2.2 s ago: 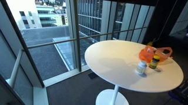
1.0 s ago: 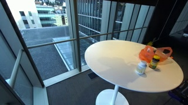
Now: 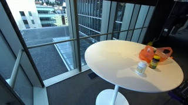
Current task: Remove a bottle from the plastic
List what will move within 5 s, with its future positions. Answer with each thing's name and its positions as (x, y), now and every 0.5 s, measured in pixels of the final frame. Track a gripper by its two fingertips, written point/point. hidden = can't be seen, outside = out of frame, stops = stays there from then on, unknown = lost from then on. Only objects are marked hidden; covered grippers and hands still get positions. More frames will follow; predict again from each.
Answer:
gripper: (173, 34)/(165, 36) (172, 34)/(162, 34) (169, 34)/(160, 34) (168, 34)/(159, 34) (168, 36)/(158, 36) (166, 40)/(157, 40) (164, 42)/(155, 42) (160, 44)/(152, 45) (158, 45)/(151, 47) (155, 45)/(148, 48) (155, 46)/(148, 49)

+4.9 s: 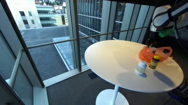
tall white bottle with barcode label: (147, 55) (147, 55) (147, 55) (147, 55) (148, 51) (148, 46) (149, 41) (149, 46) (149, 53) (149, 57) (148, 60)
gripper: (155, 46)/(148, 49) (154, 47)/(148, 49) (153, 48)/(149, 49) (152, 48)/(150, 49) (153, 45)/(150, 46) (154, 38)/(151, 39) (153, 36)/(150, 37) (152, 40)/(150, 42) (153, 48)/(150, 49) (152, 53)/(150, 54) (151, 56)/(148, 57)

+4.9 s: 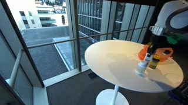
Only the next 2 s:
gripper: (151, 55)/(149, 56) (151, 56)/(148, 58) (154, 51)/(148, 54) (162, 47)/(156, 50) (171, 41)/(166, 44)

